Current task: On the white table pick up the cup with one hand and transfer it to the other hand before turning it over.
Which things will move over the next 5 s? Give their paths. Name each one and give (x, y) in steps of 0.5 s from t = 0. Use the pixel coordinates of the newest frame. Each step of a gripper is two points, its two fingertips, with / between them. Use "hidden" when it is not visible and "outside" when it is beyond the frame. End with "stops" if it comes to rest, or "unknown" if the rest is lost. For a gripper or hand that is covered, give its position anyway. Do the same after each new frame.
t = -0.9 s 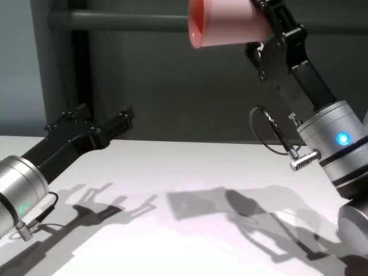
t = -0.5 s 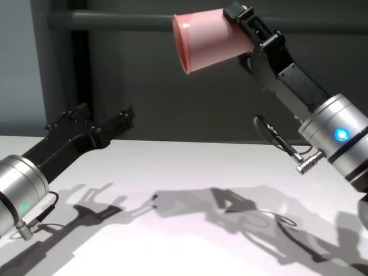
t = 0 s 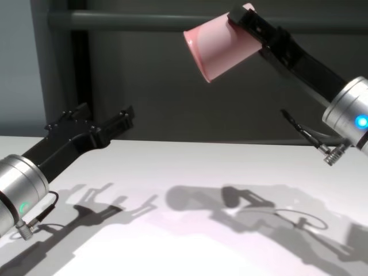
pink plastic cup: (223, 44) (218, 70) (213, 95) (209, 121) (206, 148) (204, 167) (203, 176) (203, 181) stops
robot's right gripper: (232, 10)/(247, 32) (223, 26)/(250, 37) (204, 63)/(235, 65) (192, 101)/(223, 97) (188, 127)/(219, 121) (187, 143)/(217, 136) (184, 150)/(216, 142) (183, 141)/(221, 133) (198, 113)/(238, 106) (234, 90)/(276, 83) (276, 76)/(322, 71)

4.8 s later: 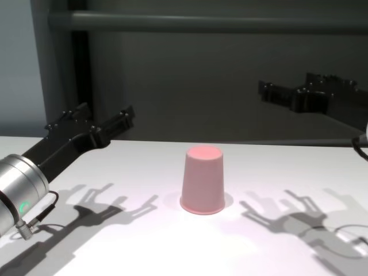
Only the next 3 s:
robot's right gripper: (260, 79)/(305, 74) (292, 80)/(341, 75) (295, 102)/(345, 98) (290, 120)/(339, 117) (290, 129)/(339, 126) stops

